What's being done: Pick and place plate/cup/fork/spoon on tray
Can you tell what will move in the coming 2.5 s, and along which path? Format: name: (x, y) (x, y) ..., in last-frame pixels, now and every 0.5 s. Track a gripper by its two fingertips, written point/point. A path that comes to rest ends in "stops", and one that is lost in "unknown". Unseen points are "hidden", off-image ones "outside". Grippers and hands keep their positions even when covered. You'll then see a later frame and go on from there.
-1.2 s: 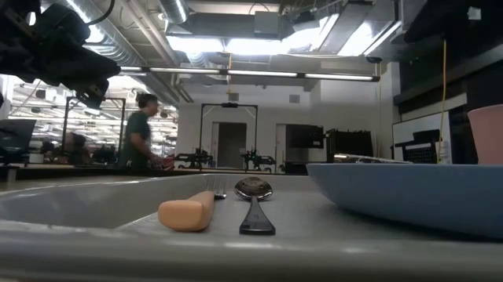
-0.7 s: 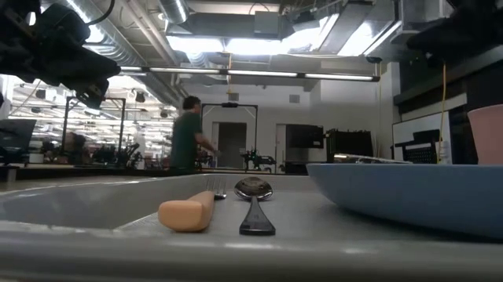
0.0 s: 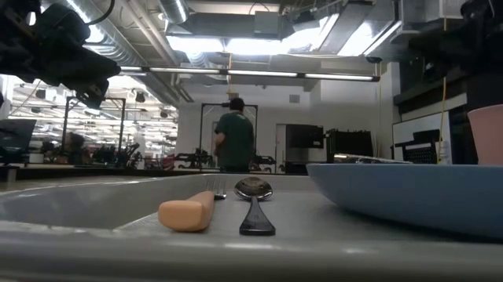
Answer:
robot's left gripper: (119, 70)/(116, 68) (119, 70)/(116, 68) (119, 70)/(116, 68) (118, 73)/(116, 70) (124, 89)/(122, 86) (124, 89)/(122, 86)
robot's right gripper: (408, 45)/(405, 47) (400, 67)/(398, 69) stops

